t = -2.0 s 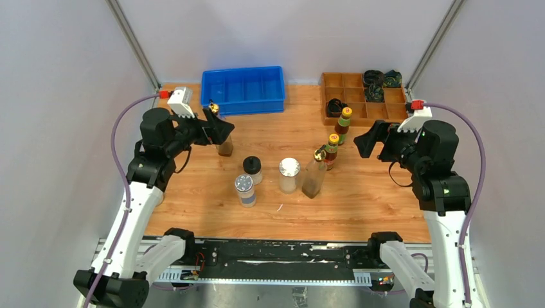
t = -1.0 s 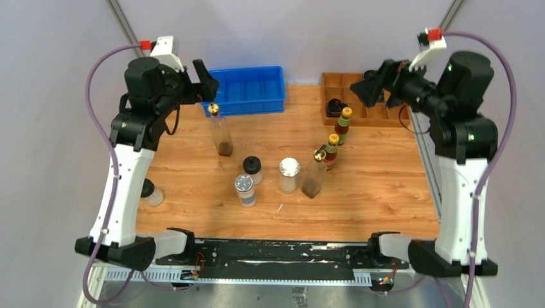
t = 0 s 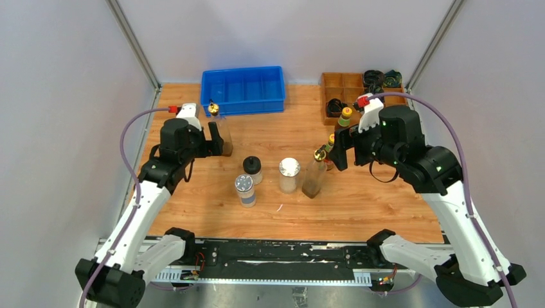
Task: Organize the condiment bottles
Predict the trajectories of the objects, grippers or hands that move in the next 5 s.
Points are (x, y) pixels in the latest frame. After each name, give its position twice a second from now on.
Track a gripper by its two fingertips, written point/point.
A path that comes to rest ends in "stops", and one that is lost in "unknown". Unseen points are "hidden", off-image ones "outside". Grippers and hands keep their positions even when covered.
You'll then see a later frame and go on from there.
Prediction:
glass bottle with gold spout: (221, 134) (221, 134) (223, 133) (221, 132) (207, 139) (194, 148) (190, 148) (191, 140) (193, 142) stops
robot's left gripper: (198, 141)/(223, 140) (206, 129)/(230, 127) (208, 128)/(229, 125) (212, 129)/(227, 127) (199, 138)/(214, 133) (188, 153)/(203, 146) (185, 160)/(199, 152) (187, 171)/(207, 163) (186, 171)/(206, 164) (192, 128)/(210, 122) (183, 141)/(199, 134)
robot's right gripper: (329, 155)/(354, 143) (330, 159)/(356, 147) (327, 168)/(351, 156) (325, 173)/(348, 161) (324, 174)/(347, 162) (326, 180)/(348, 168) (325, 184)/(347, 172) (324, 185)/(346, 174) (322, 189)/(342, 177) stops

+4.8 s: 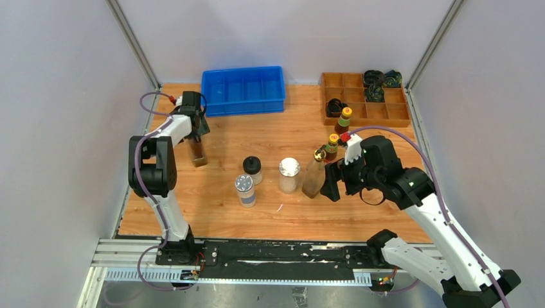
glass bottle with gold spout: (194, 143) (195, 141) (195, 144) (198, 147) (198, 156) (209, 162) (217, 164) (224, 161) stops
robot's left gripper: (183, 140)/(200, 133) (186, 135)/(199, 129) (184, 137)/(197, 132) (187, 134)/(202, 129) (188, 147)/(203, 142) (202, 145)/(217, 145) (212, 155)/(227, 158) (220, 147)/(235, 150) stops
robot's right gripper: (321, 191)/(342, 179) (319, 192)/(339, 180) (320, 192)/(340, 180) (321, 191)/(341, 179) (320, 190)/(339, 178) (320, 192)/(339, 180) (315, 185)/(334, 174) (314, 182)/(332, 169) (309, 175)/(328, 161) (306, 172)/(324, 158) (305, 174)/(323, 159)

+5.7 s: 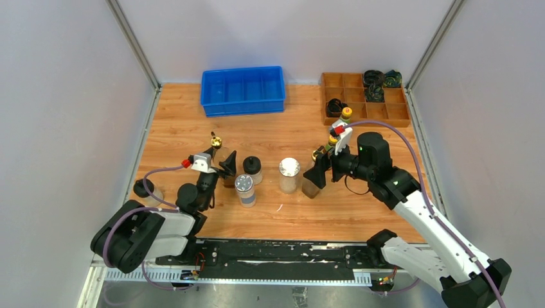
blue divided bin: (243, 90) (243, 90) (243, 90) (243, 90) (243, 90) (243, 90) (243, 90) (242, 91) (241, 98) (241, 105) (245, 112)
robot's left gripper: (216, 146)/(236, 150) (214, 144)/(234, 148) (217, 146)/(236, 152) (212, 120)/(236, 129) (200, 41)/(227, 39) (205, 83)/(225, 78) (198, 89)/(218, 82) (203, 102)/(221, 96) (212, 113)/(227, 109) (218, 124)/(229, 121) (221, 129)/(230, 128)
robot's right gripper: (304, 174)/(321, 159) (303, 174)/(320, 160) (307, 178)/(324, 163) (315, 173)/(332, 156) (313, 113)/(335, 91) (335, 162)/(355, 138) (340, 177)/(360, 154) (340, 183)/(359, 160) (338, 186)/(357, 163) (335, 183)/(354, 160) (341, 187)/(359, 163)

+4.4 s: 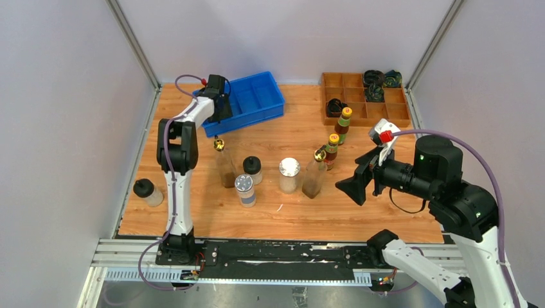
blue divided bin: (241, 104) (244, 111) (250, 115) (256, 118) (260, 120) (261, 122) (261, 122) (262, 125) (262, 128) (263, 131) (264, 134)
robot's left gripper: (218, 121)/(229, 119) (221, 129)/(229, 127) (234, 132)/(242, 131) (239, 134)/(247, 134) (238, 138)/(245, 139) (237, 122)/(248, 125) (236, 132)/(248, 133) (242, 136)/(242, 136) (241, 138)/(241, 138) (241, 143)/(241, 143) (243, 146)/(245, 146)
robot's right gripper: (335, 183)/(354, 160) (341, 187)/(359, 163) (343, 189)/(362, 165) (343, 190)/(361, 168) (340, 189)/(358, 168) (338, 189)/(357, 168) (337, 189)/(356, 169) (336, 190)/(355, 171) (334, 191)/(353, 171) stops

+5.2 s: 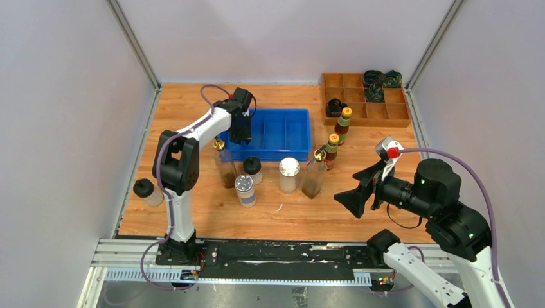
glass bottle with gold spout: (314, 175) (314, 175) (314, 175) (314, 175) (314, 175) (313, 174) (313, 174) (312, 170) (309, 143) (305, 118) (296, 108)
robot's left gripper: (240, 143)/(247, 143) (233, 115)/(256, 116) (206, 113)/(233, 113) (207, 138)/(233, 139) (202, 141)/(227, 143) (201, 144)/(227, 146) stops
robot's right gripper: (334, 194)/(352, 175) (334, 195)/(352, 175) (333, 191)/(354, 174) (322, 179)/(342, 163) (309, 163)/(328, 149) (304, 161)/(320, 149) (303, 154)/(310, 149) (305, 145)/(312, 140) (306, 121)/(314, 115) (296, 95)/(304, 90) (283, 82)/(292, 79)

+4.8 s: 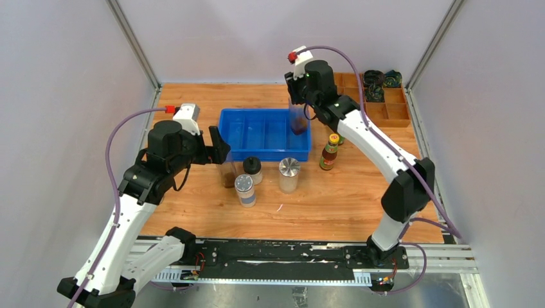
glass bottle with gold spout: (298, 111) (293, 104) (290, 98) (291, 101) stops
robot's left gripper: (204, 145)/(230, 146) (204, 147)/(230, 148) (205, 147)/(230, 149) (205, 147)/(230, 149) (205, 147)/(231, 149) (206, 147)/(231, 149) (206, 147)/(231, 149) (205, 156)/(229, 156) (200, 151)/(225, 152) (189, 160)/(214, 158) (190, 161)/(214, 160)
robot's right gripper: (289, 89)/(298, 85) (283, 80)/(291, 77) (284, 74)/(292, 72) (291, 82)/(299, 80) (291, 84)/(299, 83) (285, 79)/(307, 77) (302, 88)/(329, 85) (321, 116)/(348, 111) (277, 172)/(292, 152) (230, 178)/(239, 156) (214, 166)/(218, 143)

